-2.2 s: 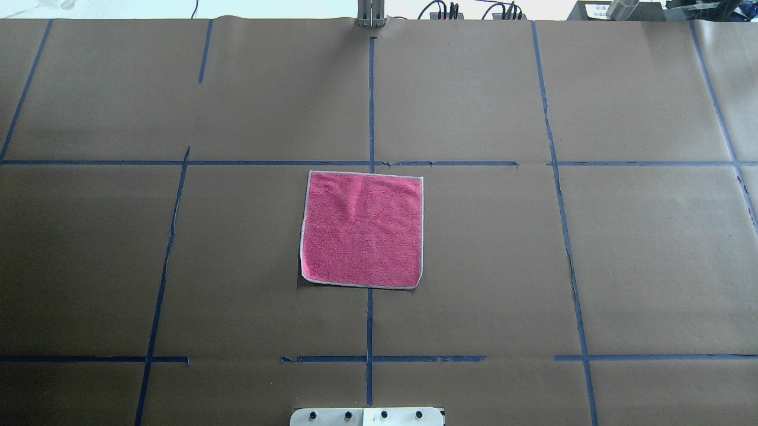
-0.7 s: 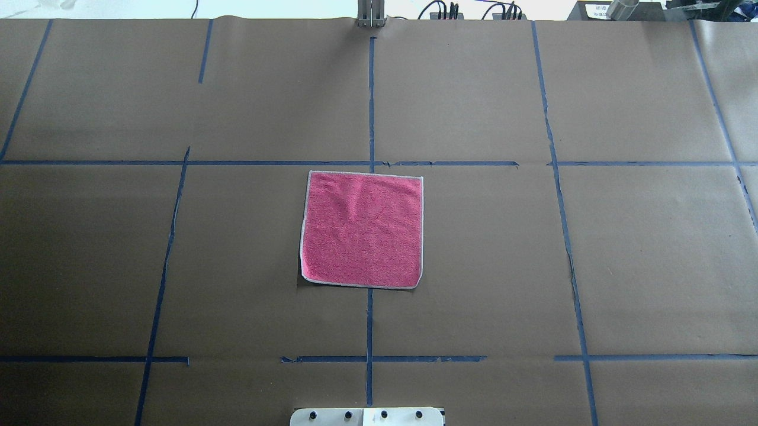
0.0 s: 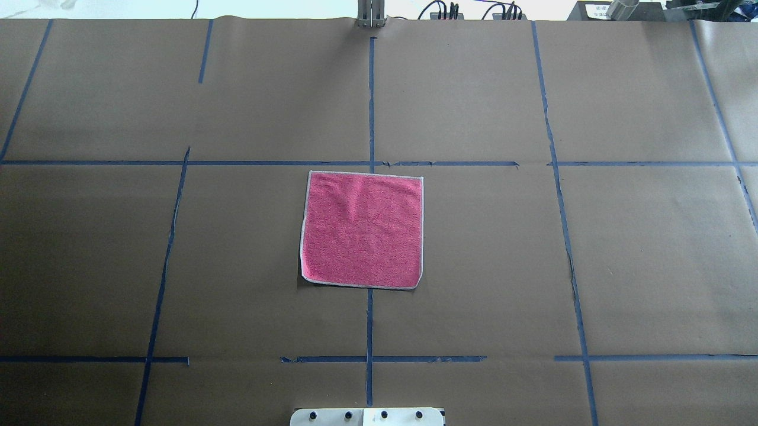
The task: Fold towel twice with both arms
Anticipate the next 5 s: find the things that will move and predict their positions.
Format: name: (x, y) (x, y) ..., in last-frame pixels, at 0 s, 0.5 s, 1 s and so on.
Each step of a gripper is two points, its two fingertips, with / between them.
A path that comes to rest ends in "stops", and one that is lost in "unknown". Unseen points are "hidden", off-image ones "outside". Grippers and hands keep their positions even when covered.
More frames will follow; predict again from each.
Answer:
robot's left gripper: outside outside/(50, 176) (146, 213)/(198, 206) (242, 265)/(290, 253) (282, 269)/(322, 256) (295, 270)/(316, 263) (297, 274)/(315, 268) (304, 272)/(305, 272) stops
robot's right gripper: outside (708, 111)/(751, 111) (571, 128)/(618, 132) (486, 184)/(534, 194) (446, 217)/(494, 228) (441, 217)/(489, 229) (440, 215)/(488, 227) (440, 215)/(488, 227) (432, 228)/(478, 243) (401, 252)/(444, 270) (396, 268)/(437, 287)

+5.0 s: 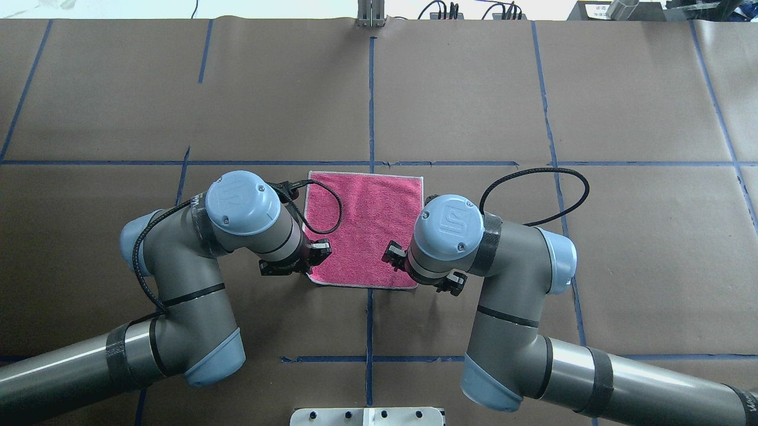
pink and grey towel: (364, 230) (364, 230) (364, 230) (364, 230) (364, 228) (364, 221) (364, 213) (363, 203) (359, 195) stops
robot's left gripper: (307, 271)/(307, 271) (307, 271)/(307, 271) (306, 271)/(306, 271) (305, 272)/(306, 271) (306, 271)/(307, 271) (308, 269)/(308, 269) (303, 245)/(304, 245) (304, 213)/(305, 213) (301, 187)/(301, 187) (305, 183)/(305, 183) (309, 182)/(309, 181)
robot's right gripper: (397, 268)/(438, 287) (405, 273)/(437, 288) (408, 275)/(432, 286) (408, 277)/(427, 286) (416, 282)/(418, 283) (417, 273)/(417, 273) (426, 241)/(426, 241) (426, 219)/(426, 219) (419, 196)/(419, 196) (415, 182)/(416, 182) (411, 176)/(411, 176)

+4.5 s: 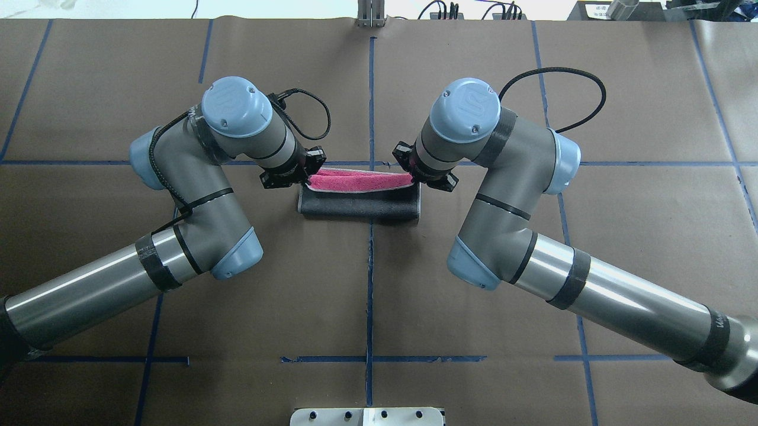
pink and grey towel: (359, 194) (359, 192) (360, 190) (360, 189) (360, 189) (360, 189) (360, 189) (360, 189) (362, 189) (376, 188) (393, 187)
robot's left gripper: (305, 183)/(306, 183) (309, 181)/(309, 181) (296, 156)/(314, 145) (268, 136)/(303, 114) (273, 173)/(307, 149) (291, 206)/(318, 185) (298, 213)/(321, 195) (298, 212)/(316, 199) (303, 210)/(311, 203) (328, 198)/(329, 198) (385, 176)/(385, 176)
robot's right gripper: (415, 181)/(415, 181) (411, 175)/(411, 175) (415, 143)/(425, 150) (417, 108)/(449, 129) (447, 102)/(485, 121) (470, 104)/(512, 119) (478, 103)/(519, 118) (479, 103)/(520, 118) (479, 104)/(521, 119) (483, 105)/(525, 120) (504, 114)/(547, 126)

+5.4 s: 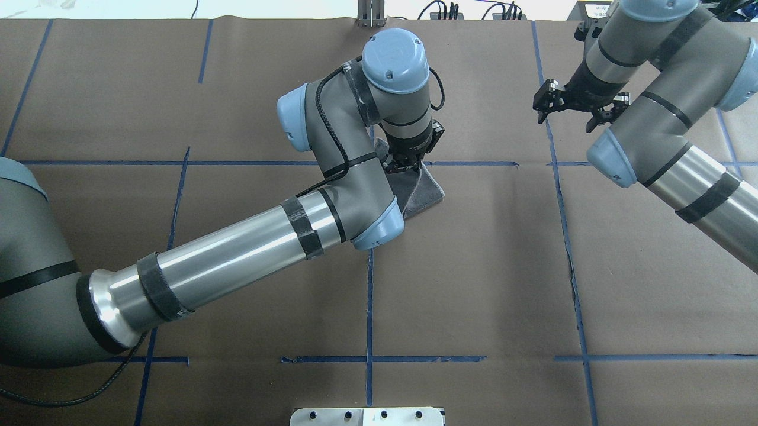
robot's left gripper: (414, 168)/(414, 168) (436, 173)/(440, 171) (435, 179)/(467, 157) (360, 158)/(398, 133) (186, 141)/(236, 133) outside/(36, 129) outside outside outside outside outside
robot's right gripper: (538, 121)/(582, 129) (570, 125)/(615, 130) (581, 127)/(626, 132) (619, 124)/(664, 127) (660, 120)/(705, 121) (701, 105)/(747, 108) (752, 110)/outside outside outside outside outside

